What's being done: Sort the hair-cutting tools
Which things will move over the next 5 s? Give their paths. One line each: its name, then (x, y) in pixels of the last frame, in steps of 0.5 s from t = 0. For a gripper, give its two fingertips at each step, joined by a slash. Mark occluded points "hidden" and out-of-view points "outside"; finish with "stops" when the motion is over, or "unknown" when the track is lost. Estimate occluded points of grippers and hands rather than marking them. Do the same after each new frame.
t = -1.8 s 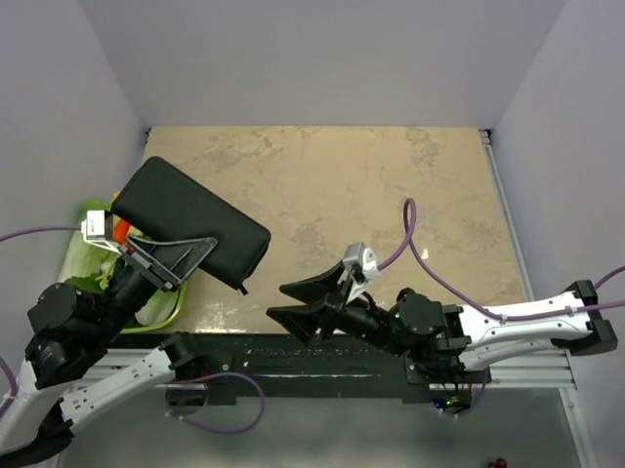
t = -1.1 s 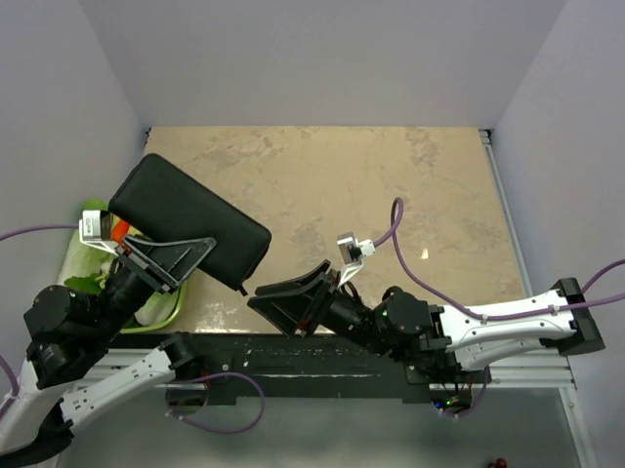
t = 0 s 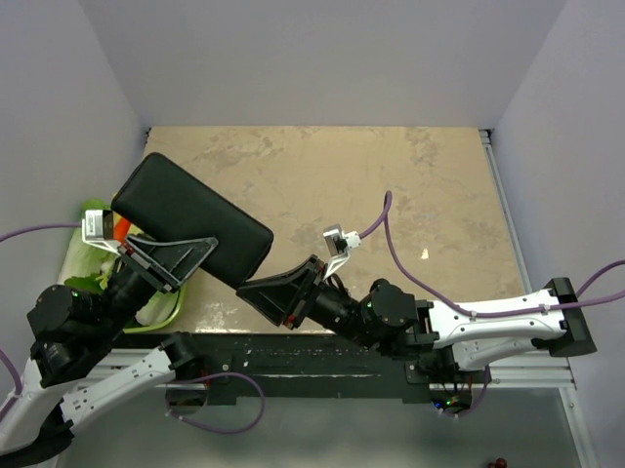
black zippered tool case: (192, 220) (191, 220) (190, 220) (201, 223) (212, 227) (218, 231) (224, 236) (218, 231) (204, 224) (191, 218) (194, 220)
robot's left gripper: (219, 237)/(219, 237) (218, 237)/(217, 237) (218, 237)/(217, 237) (224, 240)/(225, 240) (235, 243)/(237, 243) (239, 246)/(241, 246) (241, 250)/(244, 250) (240, 249)/(242, 249) (201, 222)/(201, 222) (208, 224)/(208, 224) (209, 226)/(209, 227)
robot's right gripper: (238, 289)/(241, 284) (236, 290)/(239, 286) (238, 289)/(238, 289) (246, 292)/(246, 292) (253, 293)/(253, 293) (257, 297)/(257, 297) (260, 304)/(260, 304) (267, 315)/(267, 315) (296, 320)/(297, 319) (262, 325)/(272, 299) (247, 297)/(260, 273)

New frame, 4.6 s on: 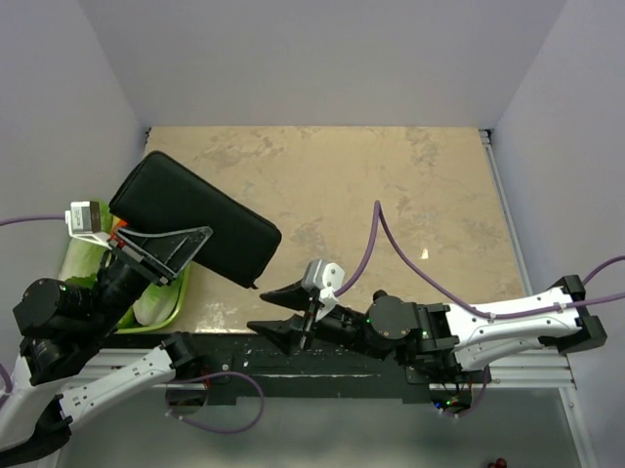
black zippered tool case: (195, 219) (194, 220) (192, 220) (190, 222) (190, 222) (202, 231) (223, 244) (220, 245) (199, 229) (186, 221) (183, 224)
robot's left gripper: (212, 225)/(212, 226) (209, 226)/(208, 227) (209, 227)/(209, 227) (208, 228)/(207, 229) (206, 228)/(206, 228) (218, 237)/(219, 237) (236, 250)/(238, 251) (217, 236)/(218, 237) (202, 224)/(203, 225) (203, 229)/(203, 231) (199, 231)/(199, 233)
robot's right gripper: (248, 321)/(259, 296) (253, 289)/(267, 265) (241, 293)/(250, 275) (242, 292)/(249, 276) (242, 285)/(242, 285) (252, 296)/(252, 296) (268, 312)/(268, 312) (290, 347)/(290, 347) (270, 346)/(278, 317) (240, 297)/(258, 270) (239, 295)/(250, 277)

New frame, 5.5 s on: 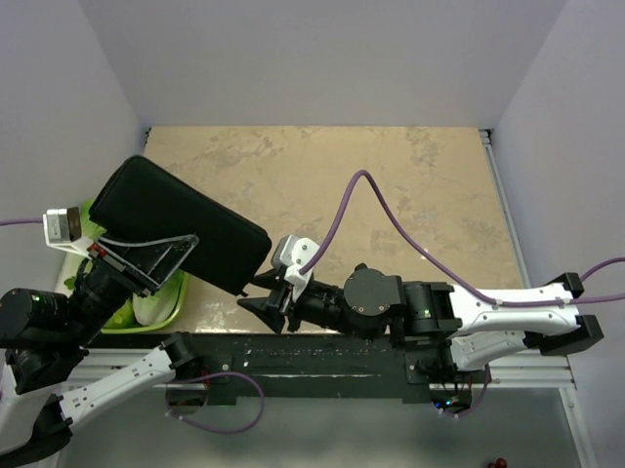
black zippered tool case: (181, 225) (181, 225) (181, 225) (181, 227) (184, 231) (202, 246) (214, 274) (182, 321) (190, 271) (209, 211) (239, 197)
robot's left gripper: (199, 232)/(199, 234) (199, 232)/(199, 234) (199, 232)/(199, 234) (199, 232)/(199, 234) (201, 235)/(201, 238) (212, 248)/(211, 253) (239, 280)/(237, 289) (200, 324)/(194, 338) (184, 282)/(179, 295) (224, 217)/(228, 216) (261, 212)/(267, 211)
robot's right gripper: (238, 299)/(248, 279) (233, 313)/(240, 295) (240, 308)/(246, 290) (231, 311)/(235, 299) (233, 300)/(234, 297) (247, 310)/(247, 310) (265, 351)/(265, 351) (260, 393)/(260, 392) (273, 336)/(276, 315) (263, 311)/(269, 294) (309, 247)/(322, 233)

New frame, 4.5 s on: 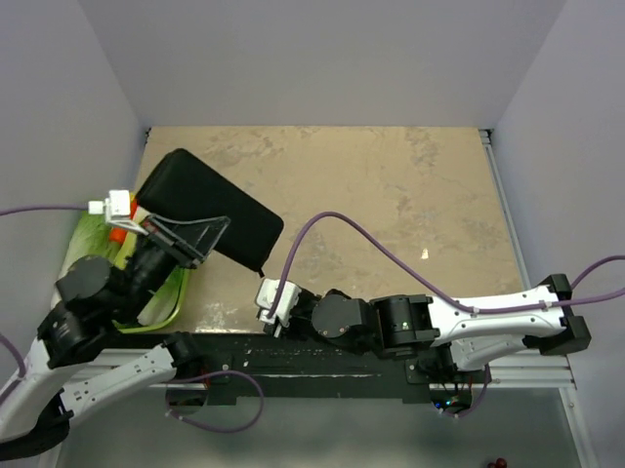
black zippered tool case: (210, 211) (239, 197) (267, 185) (273, 194) (277, 201) (278, 201) (278, 202) (278, 209) (276, 218) (280, 222) (284, 225)
robot's left gripper: (224, 217)/(228, 216) (261, 212)/(267, 211) (272, 191)/(276, 189) (280, 204)/(282, 202) (280, 207)/(282, 204) (281, 206)/(283, 203) (282, 205)/(283, 203) (281, 206)/(284, 203) (282, 223)/(285, 219) (283, 229)/(286, 226) (284, 234)/(287, 231)
robot's right gripper: (263, 311)/(269, 294) (309, 247)/(322, 233) (325, 236)/(336, 228) (316, 252)/(322, 248) (309, 247)/(314, 244) (294, 253)/(299, 249) (288, 254)/(289, 253) (292, 255)/(292, 255) (293, 270)/(293, 270) (293, 277)/(293, 277) (291, 287)/(291, 287)

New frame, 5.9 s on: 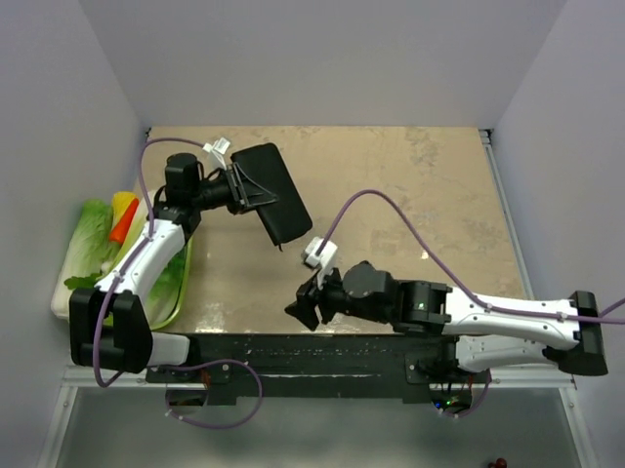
black zippered tool case: (271, 194) (271, 195) (271, 196) (271, 197) (271, 197) (271, 198) (271, 200) (273, 204) (277, 210) (268, 195) (264, 179)
robot's left gripper: (274, 200)/(276, 198) (275, 200)/(277, 198) (275, 203)/(277, 201) (275, 203)/(277, 201) (275, 204)/(277, 202) (275, 204)/(277, 202) (275, 203)/(277, 201) (280, 216)/(279, 216) (279, 216)/(277, 214) (276, 222)/(274, 222) (269, 184)/(270, 185)
robot's right gripper: (286, 308)/(299, 289) (274, 283)/(290, 270) (268, 264)/(284, 253) (273, 257)/(287, 249) (277, 257)/(283, 254) (277, 255)/(283, 251) (280, 251)/(280, 251) (282, 275)/(282, 275) (274, 280)/(274, 280) (271, 297)/(271, 297) (282, 327)/(282, 327)

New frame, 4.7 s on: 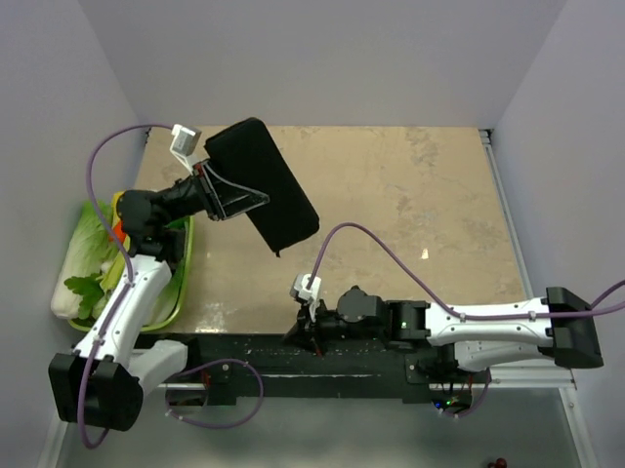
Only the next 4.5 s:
black zippered tool case: (262, 185) (280, 196) (321, 240) (345, 254) (347, 250) (345, 249) (342, 248) (339, 246) (336, 247) (330, 250)
robot's left gripper: (269, 194)/(268, 196) (271, 194)/(273, 194) (321, 245)/(322, 243) (345, 257)/(347, 255) (343, 253)/(348, 249) (320, 248)/(343, 242) (315, 252)/(338, 246) (313, 252)/(336, 246) (290, 228)/(316, 226) (288, 250)/(315, 247)
robot's right gripper: (282, 340)/(282, 340) (310, 275)/(324, 265) (357, 250)/(374, 247) (387, 247)/(389, 247) (385, 257)/(387, 258) (381, 257)/(381, 257) (363, 253)/(363, 253) (345, 248)/(345, 248) (316, 258)/(316, 258) (310, 260)/(310, 260)

